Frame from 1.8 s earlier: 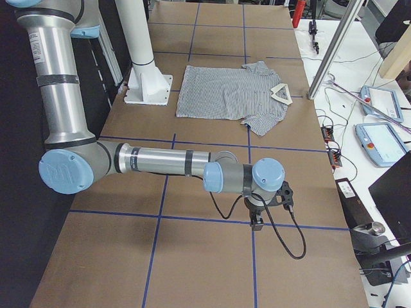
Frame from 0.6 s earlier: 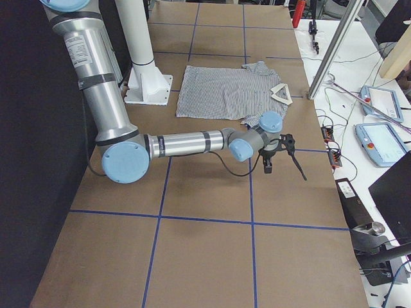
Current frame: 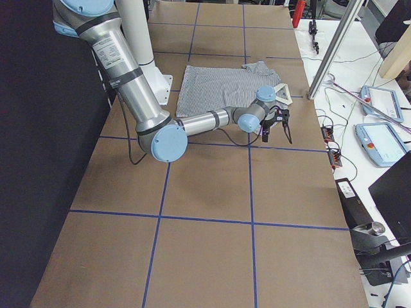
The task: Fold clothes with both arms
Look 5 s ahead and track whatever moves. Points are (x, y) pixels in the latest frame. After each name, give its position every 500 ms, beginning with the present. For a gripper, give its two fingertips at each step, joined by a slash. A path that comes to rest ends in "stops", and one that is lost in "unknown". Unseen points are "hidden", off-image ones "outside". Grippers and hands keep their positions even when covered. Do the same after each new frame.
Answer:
robot's left gripper: outside/(235, 0) outside/(235, 1) outside/(235, 1) outside/(235, 1) outside/(235, 0) outside/(236, 0) outside/(236, 0) (244, 5)/(241, 7) (252, 26)/(251, 28) (257, 47)/(257, 50) (260, 60)/(260, 64)
robot's right gripper: (267, 127)/(266, 141) (264, 129)/(262, 141) (261, 132)/(260, 138) (263, 126)/(263, 126) (264, 107)/(264, 107) (268, 104)/(268, 104) (271, 102)/(270, 106) (270, 90)/(266, 102) (261, 96)/(257, 109) (253, 103)/(249, 118) (246, 111)/(244, 127)

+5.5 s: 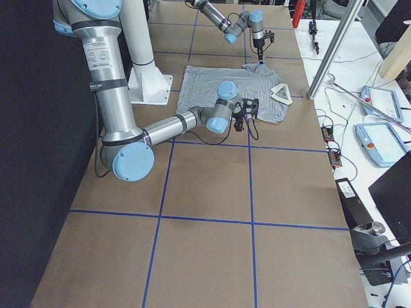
robot's left gripper: (261, 63)/(261, 65) (265, 60)/(265, 60) (263, 59)/(263, 59) (260, 69)/(260, 69) (266, 75)/(266, 75) (267, 74)/(267, 75) (259, 64)/(259, 68) (242, 55)/(241, 57) stops
robot's right gripper: (245, 113)/(243, 129) (244, 115)/(242, 130) (244, 114)/(242, 129) (244, 114)/(242, 130) (243, 115)/(241, 130) (242, 115)/(240, 130) (242, 108)/(239, 123) (221, 97)/(215, 110) (193, 100)/(185, 109) (184, 110)/(176, 117) (182, 113)/(175, 119)

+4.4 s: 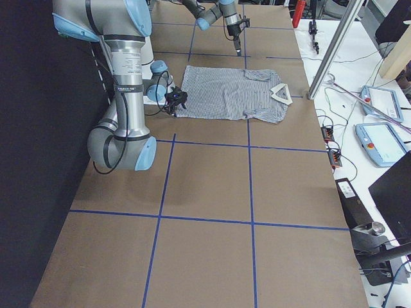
robot's left gripper: (240, 54)/(240, 57) (240, 54)/(240, 57) (240, 54)/(240, 56) (231, 54)/(232, 56) (208, 62)/(209, 65) (193, 67)/(195, 71) (190, 64)/(192, 68) (188, 65)/(190, 69) stops
robot's right gripper: (185, 109)/(176, 117) (183, 112)/(175, 119) (178, 116)/(176, 118) (177, 112)/(177, 112) stops

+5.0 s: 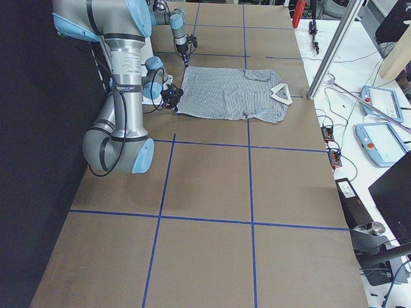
striped polo shirt: (233, 94) (229, 94) (226, 94) (236, 95) (243, 95) (248, 95) stops
robot's left gripper: (187, 68)/(187, 68) (180, 65)/(180, 66) (178, 58)/(178, 58) (202, 58)/(202, 58) (235, 59)/(235, 59) (254, 63)/(254, 63) (261, 62)/(261, 62) (262, 63)/(262, 63) (263, 64)/(263, 64) (263, 62)/(264, 63) (262, 60)/(263, 61)
robot's right gripper: (177, 111)/(177, 111) (173, 112)/(172, 112) (175, 109)/(175, 109) (203, 106)/(203, 106) (241, 107)/(241, 107) (265, 111)/(265, 111) (274, 112)/(274, 112) (275, 114)/(275, 114) (276, 112)/(274, 115) (268, 108)/(264, 113) (240, 110)/(235, 117)

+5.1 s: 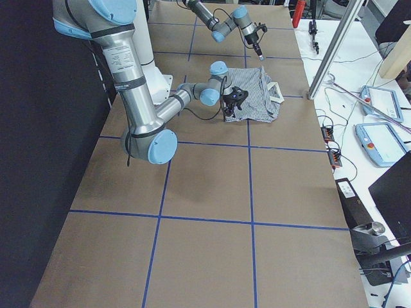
striped polo shirt: (250, 95) (250, 95) (250, 95) (250, 95) (250, 95) (244, 96) (226, 100) (208, 104) (199, 106) stops
robot's left gripper: (262, 60)/(263, 61) (262, 60)/(262, 61) (262, 60)/(262, 61) (261, 60)/(262, 61) (261, 59)/(262, 60) (261, 58)/(261, 59) (261, 57)/(261, 58) (259, 57)/(260, 57) (251, 59)/(251, 59) (226, 62)/(227, 62) (208, 71)/(210, 74)
robot's right gripper: (237, 111)/(231, 117) (234, 113)/(228, 120) (234, 115)/(229, 121) (234, 116)/(229, 122) (232, 118)/(231, 119) (226, 111)/(226, 111) (200, 109)/(200, 109) (169, 101)/(169, 101) (152, 102)/(148, 105) (193, 87)/(182, 97) (221, 84)/(211, 95)

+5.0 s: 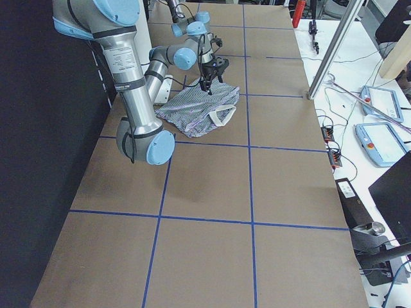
striped polo shirt: (200, 106) (200, 106) (200, 105) (203, 103) (210, 98) (217, 93) (225, 89) (233, 86) stops
robot's left gripper: (208, 71)/(210, 73) (202, 74)/(204, 77) (202, 75)/(203, 78) (205, 76)/(205, 76) (215, 70)/(215, 70) (236, 63)/(236, 63) (263, 65)/(263, 65) (268, 60)/(269, 62) (260, 51)/(260, 53) stops
robot's right gripper: (221, 83)/(211, 95) (225, 85)/(215, 96) (225, 85)/(215, 96) (225, 85)/(215, 97) (225, 85)/(216, 97) (225, 84)/(215, 95) (225, 83)/(215, 95) (223, 81)/(214, 92) (217, 74)/(212, 84) (209, 78)/(207, 88) (203, 83)/(203, 91)

